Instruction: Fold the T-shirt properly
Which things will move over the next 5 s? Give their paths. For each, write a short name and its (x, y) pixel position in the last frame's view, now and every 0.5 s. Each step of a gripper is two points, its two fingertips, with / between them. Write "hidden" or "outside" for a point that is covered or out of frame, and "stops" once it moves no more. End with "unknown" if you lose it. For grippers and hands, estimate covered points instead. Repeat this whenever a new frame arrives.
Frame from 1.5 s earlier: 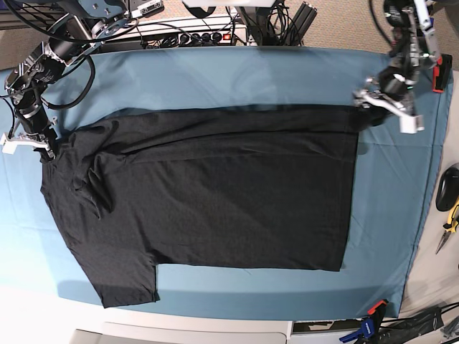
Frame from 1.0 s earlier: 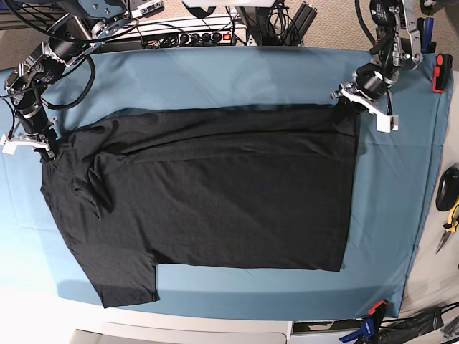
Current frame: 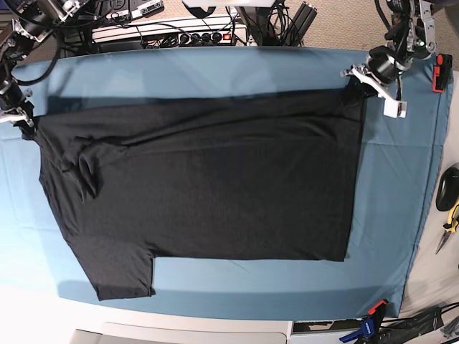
black T-shirt: (199, 183) (197, 171) (195, 159) (195, 156) (194, 153) stops
robot's left gripper: (352, 103)/(351, 103) (357, 85)/(356, 85) (357, 80)/(356, 80) (356, 76)/(355, 76) (353, 68)/(352, 68) (353, 69)/(352, 69) (357, 70)/(348, 69) (358, 70)/(349, 69) (391, 74)/(381, 74) (428, 94)/(419, 94) (446, 183)/(435, 180)
robot's right gripper: (38, 130)/(37, 129) (29, 113)/(28, 113) (33, 95)/(32, 94) (33, 95)/(32, 94) (35, 89)/(34, 88) (34, 89)/(33, 88) (34, 90)/(28, 86) (32, 89)/(25, 85) (29, 93)/(22, 89) (8, 136)/(1, 131) (20, 183)/(11, 180)

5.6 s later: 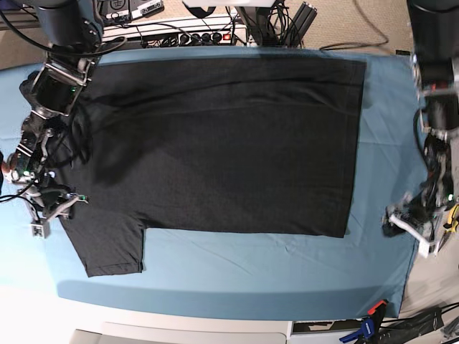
robot's left gripper: (409, 230)/(390, 234) (374, 229)/(357, 237) (364, 229)/(347, 238) (337, 231)/(321, 239) (337, 229)/(336, 230) (332, 229)/(332, 230) (328, 231)/(327, 231) (328, 231)/(327, 231) stops
robot's right gripper: (75, 209)/(64, 208) (84, 208)/(73, 208) (89, 210)/(78, 210) (90, 208)/(79, 208) (90, 205)/(79, 205) (43, 221)/(30, 208) (58, 213)/(45, 200) (53, 195)/(40, 183) (76, 213)/(63, 201) (76, 212)/(71, 207) (73, 208)/(72, 207)

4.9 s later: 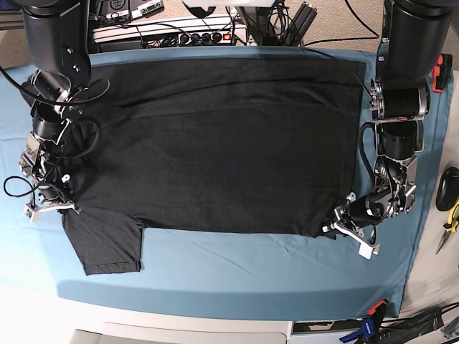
black T-shirt: (194, 152) (194, 150) (194, 148) (194, 139) (194, 134) (194, 133) (194, 133) (192, 129) (191, 124) (191, 120) (190, 117)
robot's left gripper: (329, 231)/(328, 231) (331, 236)/(331, 237) (327, 220)/(327, 221) (345, 223)/(345, 223) (351, 196)/(351, 196) (356, 194)/(356, 194) (362, 195)/(361, 196) (361, 194)/(361, 194) (355, 170)/(355, 171) (353, 173)/(353, 172) (347, 154)/(347, 154)
robot's right gripper: (73, 208)/(71, 207) (75, 206)/(73, 206) (73, 186)/(72, 186) (58, 178)/(57, 178) (62, 179)/(60, 178) (61, 187)/(59, 187) (59, 197)/(57, 197) (46, 188)/(44, 188) (53, 166)/(52, 166) (40, 161)/(39, 161) (41, 162)/(40, 162)

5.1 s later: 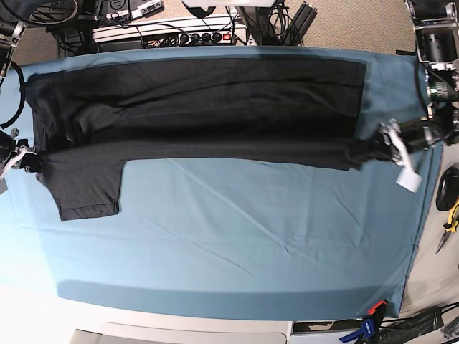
robot's left gripper: (353, 158)/(352, 158) (370, 151)/(370, 150) (369, 141)/(369, 141) (368, 133)/(368, 132) (369, 133)/(368, 132) (374, 139)/(367, 136) (374, 140)/(367, 137) (375, 147)/(368, 144) stops
robot's right gripper: (42, 162)/(41, 163) (48, 158)/(47, 158) (54, 140)/(53, 140) (49, 133)/(48, 133) (70, 128)/(67, 127) (59, 144)/(50, 141) (27, 186)/(14, 178) (54, 206)/(46, 193) (75, 203)/(66, 190) (84, 196)/(83, 195) (97, 211)/(96, 211)

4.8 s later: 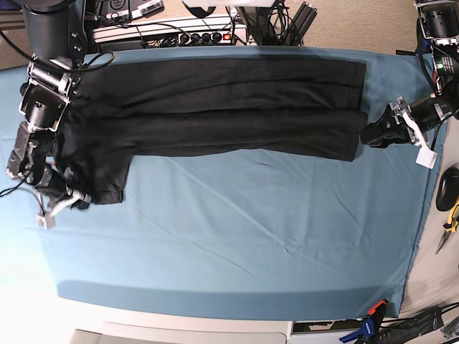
black T-shirt: (191, 112) (193, 112) (197, 108) (197, 108) (197, 107) (197, 107) (197, 107) (197, 107) (197, 107) (193, 106) (168, 107)
robot's left gripper: (375, 147)/(368, 144) (375, 147)/(368, 144) (375, 147)/(368, 144) (375, 147)/(368, 144) (375, 147)/(368, 144) (378, 145)/(369, 142) (378, 135)/(369, 134) (364, 121)/(355, 121) (341, 117)/(333, 116) (323, 111)/(321, 110) (288, 122)/(286, 120)
robot's right gripper: (92, 200)/(90, 199) (103, 205)/(101, 205) (125, 132)/(124, 132) (137, 86)/(136, 88) (129, 83)/(128, 84) (142, 92)/(129, 101) (113, 131)/(98, 135) (100, 138)/(84, 141) (100, 138)/(84, 141) (65, 134)/(49, 133) (37, 106)/(23, 101)

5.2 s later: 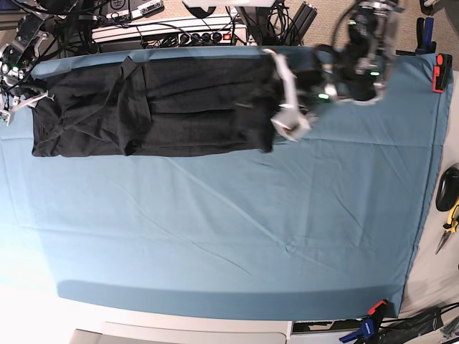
black T-shirt: (156, 107) (144, 107) stops
robot's left gripper: (247, 107)/(245, 104) (188, 107)/(186, 105) (183, 116)/(181, 114) (164, 125)/(157, 114) (182, 133)/(181, 133) (212, 146)/(211, 146) (227, 122)/(227, 121) (226, 128)/(225, 128) (206, 122)/(205, 121) (196, 103)/(195, 102) (187, 104)/(187, 103)

